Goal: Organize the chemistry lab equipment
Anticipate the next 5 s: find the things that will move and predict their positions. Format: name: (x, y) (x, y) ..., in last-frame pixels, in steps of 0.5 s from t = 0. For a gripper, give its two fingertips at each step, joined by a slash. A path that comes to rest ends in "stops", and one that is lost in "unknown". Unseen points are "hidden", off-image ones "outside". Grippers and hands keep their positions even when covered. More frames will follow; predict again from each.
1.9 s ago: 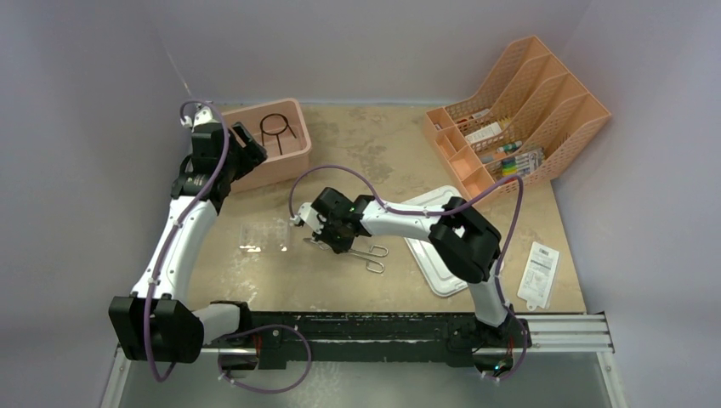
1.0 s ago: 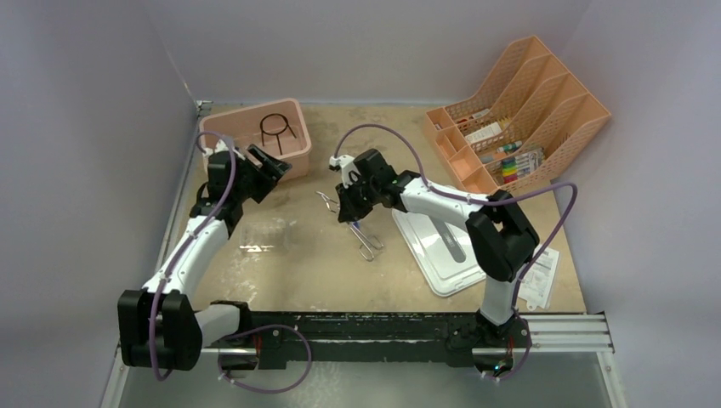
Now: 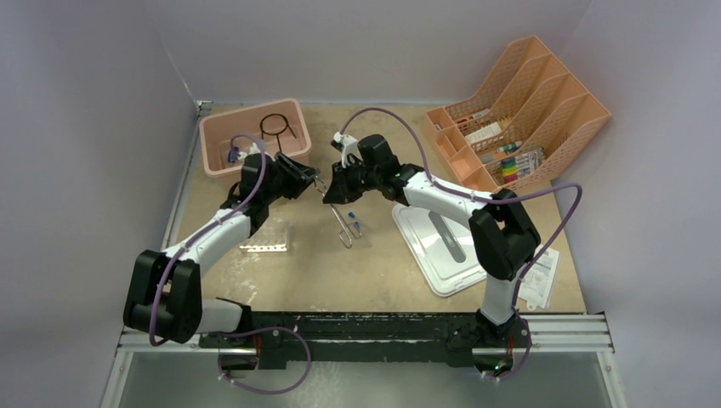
metal crucible tongs: (337, 212) (336, 209) (303, 183) (263, 158) (233, 144) (243, 144) (257, 152) stops
robot's left gripper: (313, 178)/(317, 171) (316, 170)/(317, 169) (311, 137)/(312, 136) (243, 96)/(246, 96) (250, 100)/(252, 100) (273, 116)/(275, 117) (290, 137)/(291, 139) (292, 141)/(293, 143) (297, 148)/(298, 150) (296, 149)/(300, 153) (292, 134)/(300, 141)
robot's right gripper: (326, 199)/(327, 198) (323, 196)/(325, 195) (321, 168)/(341, 158) (329, 150)/(351, 139) (338, 156)/(360, 146) (345, 151)/(367, 142) stops

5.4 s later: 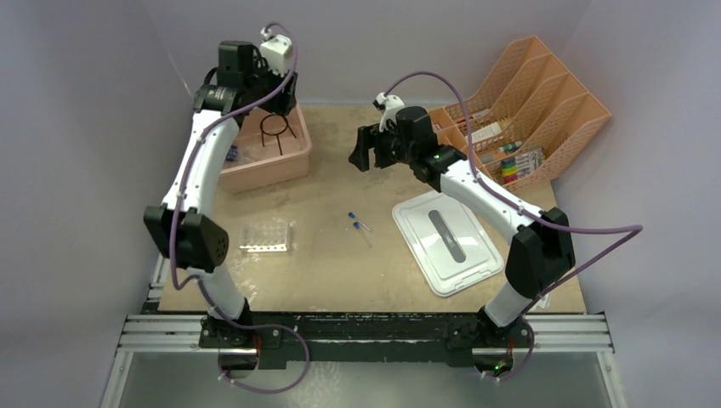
blue-capped test tube: (359, 221) (359, 221) (359, 221) (359, 221) (359, 221) (358, 217) (355, 199) (341, 181) (327, 183) stops
robot's left gripper: (279, 95)/(296, 103) (273, 126)/(290, 124) (267, 166)/(289, 159) (273, 173)/(294, 165) (276, 176)/(297, 168) (276, 177)/(296, 168) (270, 175)/(293, 160) (302, 171)/(318, 158) (322, 180)/(329, 173) (322, 188)/(328, 182) (320, 184)/(326, 180)
robot's right gripper: (351, 158)/(373, 150) (366, 164)/(391, 159) (369, 202)/(387, 196) (364, 226)/(372, 221) (364, 226)/(371, 222) (365, 225)/(368, 223) (362, 216)/(364, 215) (344, 189)/(345, 188) (331, 192)/(333, 191) stops

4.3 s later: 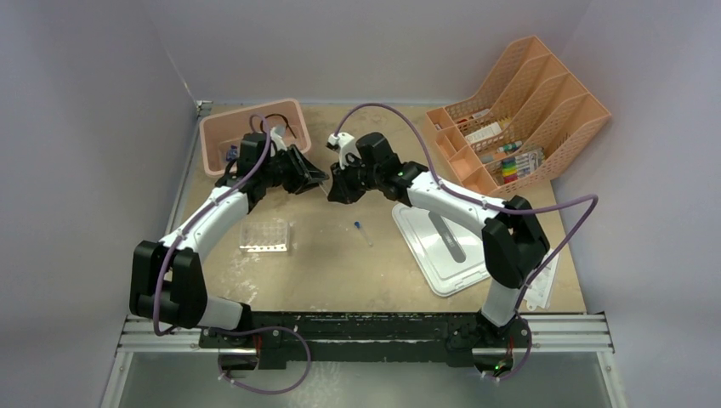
robot's left gripper: (324, 181)/(328, 177) (321, 186)/(326, 182) (321, 182)/(324, 180) (296, 183)/(300, 182) (273, 198)/(277, 197) (270, 205)/(274, 204) (271, 206)/(275, 204) (270, 208)/(274, 207) (274, 213)/(277, 211) (282, 205)/(285, 203) (288, 195)/(292, 194)
robot's right gripper: (330, 196)/(331, 195) (329, 195)/(331, 194) (330, 195)/(331, 194) (325, 200)/(337, 189) (329, 197)/(342, 189) (330, 199)/(344, 191) (332, 198)/(346, 190) (334, 196)/(347, 189) (335, 195)/(348, 188) (342, 198)/(356, 192) (361, 184)/(377, 182)

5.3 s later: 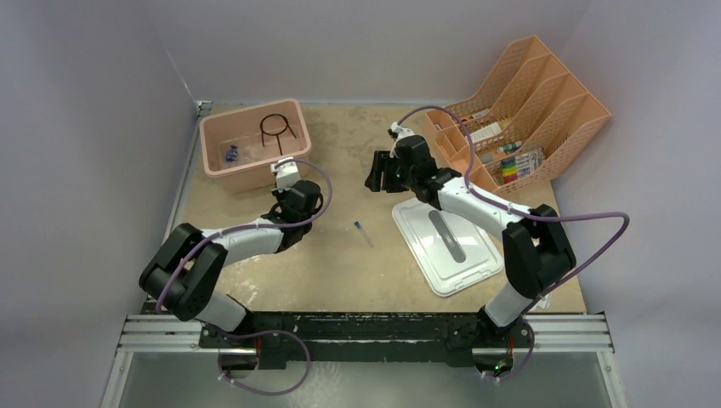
blue-capped test tube: (363, 233) (363, 233) (363, 233) (363, 233) (363, 233) (363, 233) (363, 233) (362, 232) (362, 224) (368, 199) (364, 172)
robot's left gripper: (291, 193)/(294, 192) (292, 190)/(296, 189) (295, 189)/(298, 188) (285, 185)/(308, 178) (275, 185)/(293, 177) (275, 170)/(296, 159) (271, 167)/(293, 155) (276, 170)/(294, 158) (274, 174)/(292, 161) (300, 171)/(317, 162) (356, 171)/(365, 168)
robot's right gripper: (366, 183)/(382, 182) (368, 183)/(384, 183) (368, 183)/(385, 183) (369, 183)/(386, 183) (370, 184)/(386, 183) (358, 209)/(374, 203) (358, 235)/(371, 227) (359, 235)/(367, 230) (358, 225)/(360, 224) (366, 184)/(368, 183) (358, 151)/(360, 152)

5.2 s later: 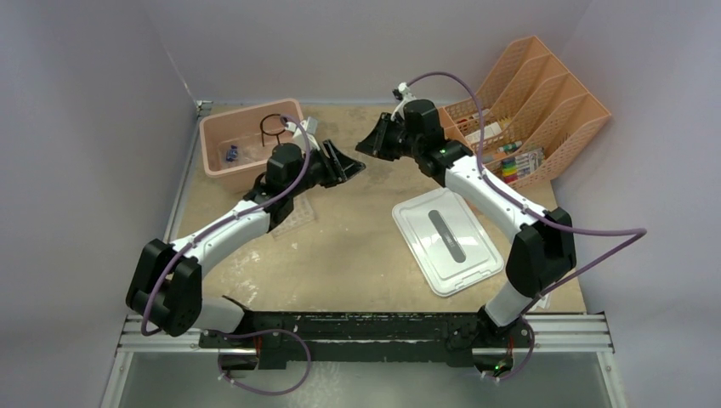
robot's left gripper: (355, 167)/(363, 165) (361, 165)/(364, 165) (360, 166)/(363, 167) (360, 171)/(362, 173) (360, 171)/(362, 173) (326, 164)/(342, 168) (230, 165)/(250, 156) (158, 169)/(182, 148) (159, 180)/(182, 159) (123, 188)/(146, 161) (128, 186)/(151, 160)
robot's right gripper: (358, 148)/(360, 148) (355, 147)/(357, 147) (356, 140)/(368, 143) (357, 158)/(369, 162) (362, 155)/(364, 156) (373, 148)/(375, 148) (346, 165)/(349, 164) (314, 191)/(317, 190) (297, 190)/(299, 189) stops

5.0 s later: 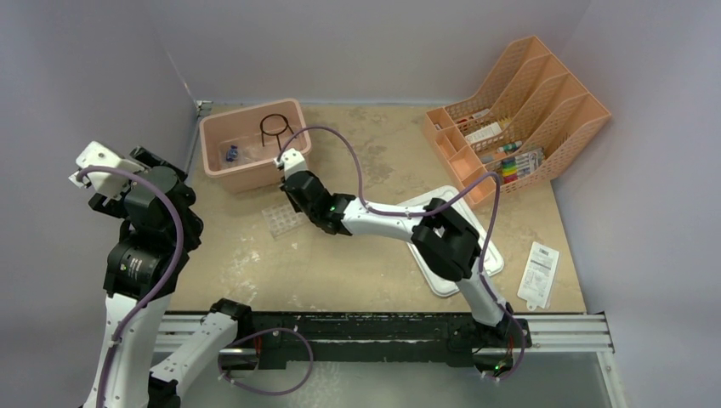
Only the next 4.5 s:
white plastic lid: (447, 241) (447, 241) (447, 241) (447, 241) (447, 241) (447, 241) (447, 241) (447, 241) (439, 237) (431, 234)
robot's left gripper: (128, 186)/(151, 160) (128, 187)/(151, 161) (127, 189)/(151, 163) (128, 188)/(152, 163) (133, 186)/(157, 161) (158, 178)/(183, 158) (237, 178)/(261, 168) (263, 176)/(287, 168) (272, 180)/(295, 173) (285, 192)/(305, 184)
robot's right gripper: (294, 190)/(297, 188) (294, 188)/(297, 187) (296, 193)/(299, 192) (293, 194)/(301, 189) (288, 192)/(301, 185) (295, 187)/(313, 178) (385, 217)/(406, 216) (405, 247)/(418, 246) (401, 243)/(406, 242) (394, 234)/(398, 233)

